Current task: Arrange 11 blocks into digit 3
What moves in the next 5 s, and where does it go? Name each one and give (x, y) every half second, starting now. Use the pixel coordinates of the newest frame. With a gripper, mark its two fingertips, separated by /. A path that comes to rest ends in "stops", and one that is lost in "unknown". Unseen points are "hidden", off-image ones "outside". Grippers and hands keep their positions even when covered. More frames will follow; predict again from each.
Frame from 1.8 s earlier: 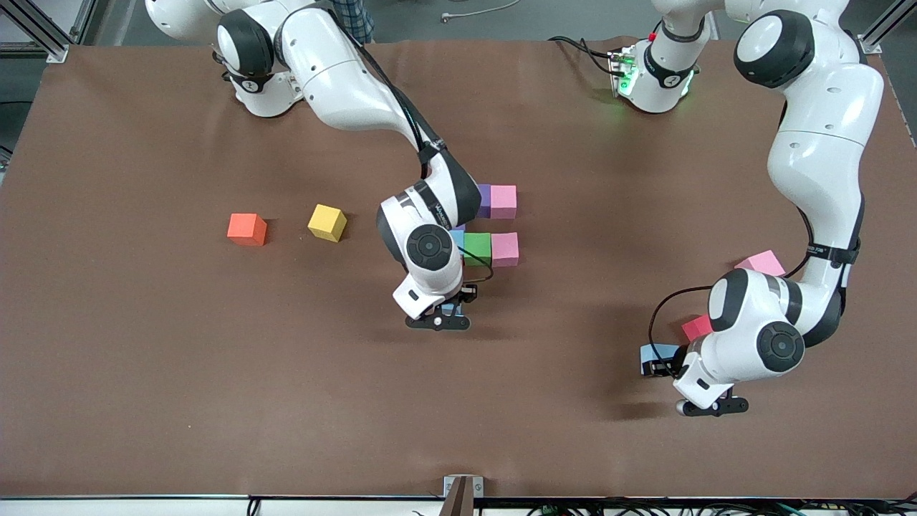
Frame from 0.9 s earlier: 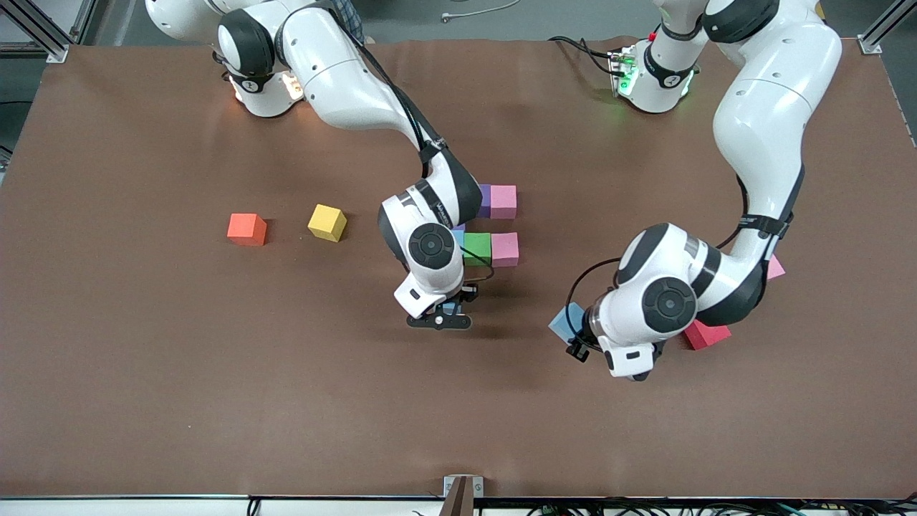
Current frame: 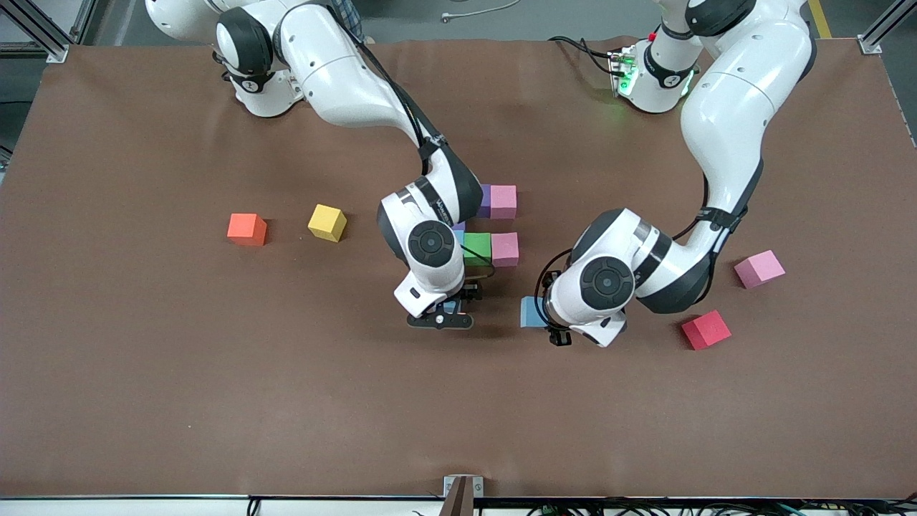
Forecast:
light blue block: (536, 312) (515, 305) (491, 301) (481, 298) stops
robot's left gripper: (549, 327)/(546, 302) (529, 317)/(523, 293) (503, 311)/(497, 289) (492, 310)/(488, 288) (490, 310)/(485, 288) (488, 309)/(484, 287) (487, 309)/(483, 287) (487, 310)/(482, 286) (486, 317)/(480, 281) (496, 307)/(493, 268) (578, 321)/(582, 277)
robot's right gripper: (428, 298)/(467, 299) (383, 304)/(427, 306) (291, 304)/(340, 300) (212, 288)/(264, 289) (176, 266)/(228, 264) (160, 219)/(211, 216) (142, 195)/(194, 194) (112, 168)/(169, 168) (92, 158)/(152, 158) (72, 159)/(134, 157) (73, 164)/(134, 161)

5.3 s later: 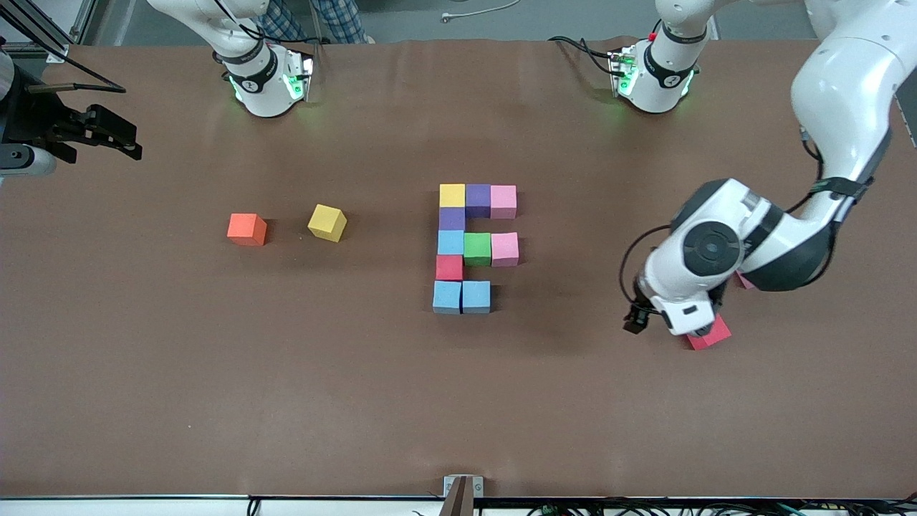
red block: (705, 330) (705, 330) (705, 330) (705, 330) (705, 330) (704, 330) (703, 330) (697, 331) (635, 326) (564, 315) (531, 307)
robot's left gripper: (628, 319)/(641, 280) (697, 330)/(724, 301) (710, 343)/(741, 322) (695, 344)/(726, 326) (698, 346)/(729, 327) (700, 346)/(731, 326) (699, 344)/(731, 325) (694, 340)/(721, 324) (640, 338)/(655, 322) (564, 330)/(571, 308) (534, 318)/(534, 296)
robot's right gripper: (78, 158)/(139, 155) (78, 154)/(138, 151) (83, 142)/(144, 138) (63, 125)/(124, 122) (39, 120)/(101, 117) (22, 131)/(87, 127) (24, 128)/(86, 123) (21, 130)/(85, 124) (23, 130)/(87, 124) stops

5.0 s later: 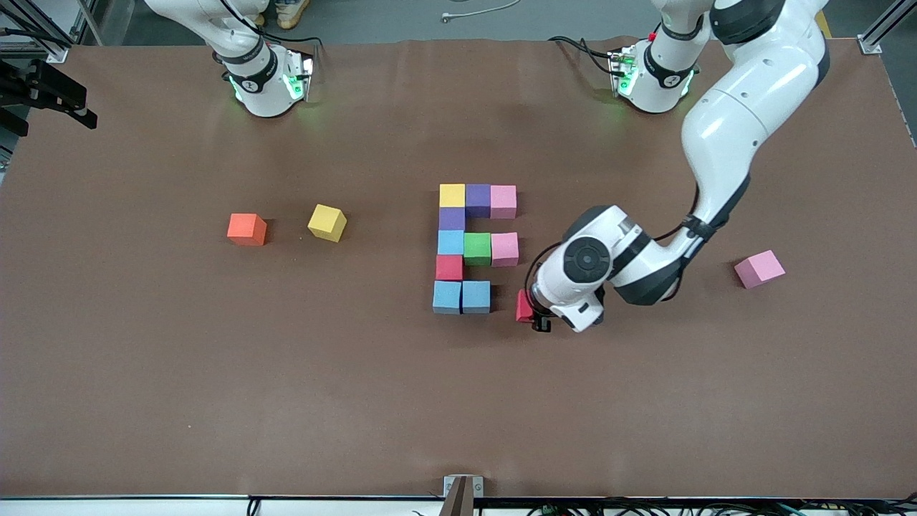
red block: (532, 307) (514, 301) (509, 298) stops
robot's left gripper: (534, 319)/(535, 296) (516, 314)/(514, 292) (512, 310)/(510, 288) (511, 310)/(510, 288) (508, 311)/(507, 289) (507, 310)/(506, 288) (504, 309)/(504, 287) (502, 313)/(503, 280) (504, 321)/(505, 283) (542, 312)/(548, 269) (655, 320)/(685, 282)

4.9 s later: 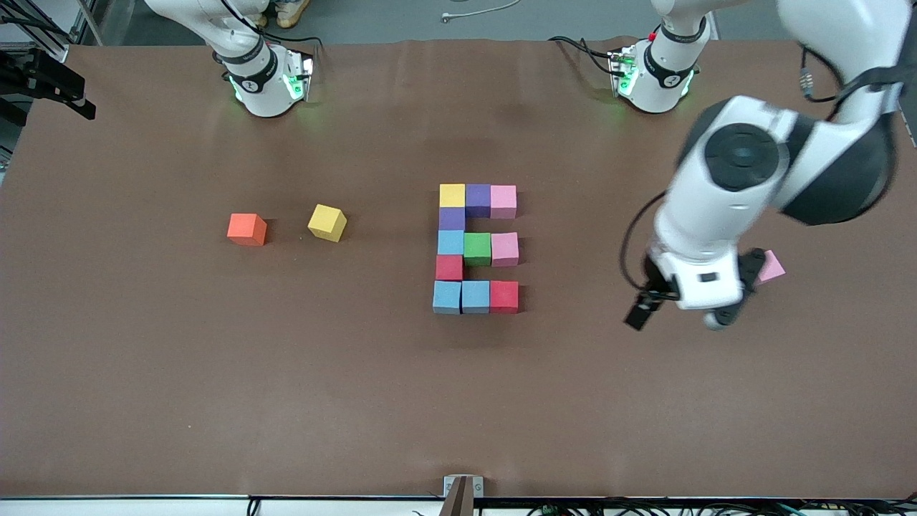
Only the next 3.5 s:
robot's left gripper: (631, 322)/(656, 282) (734, 293)/(784, 266) (762, 254)/(819, 233) (801, 198)/(863, 187) (791, 164)/(853, 158) (775, 162)/(836, 158) (767, 157)/(828, 155) (770, 142)/(831, 141)

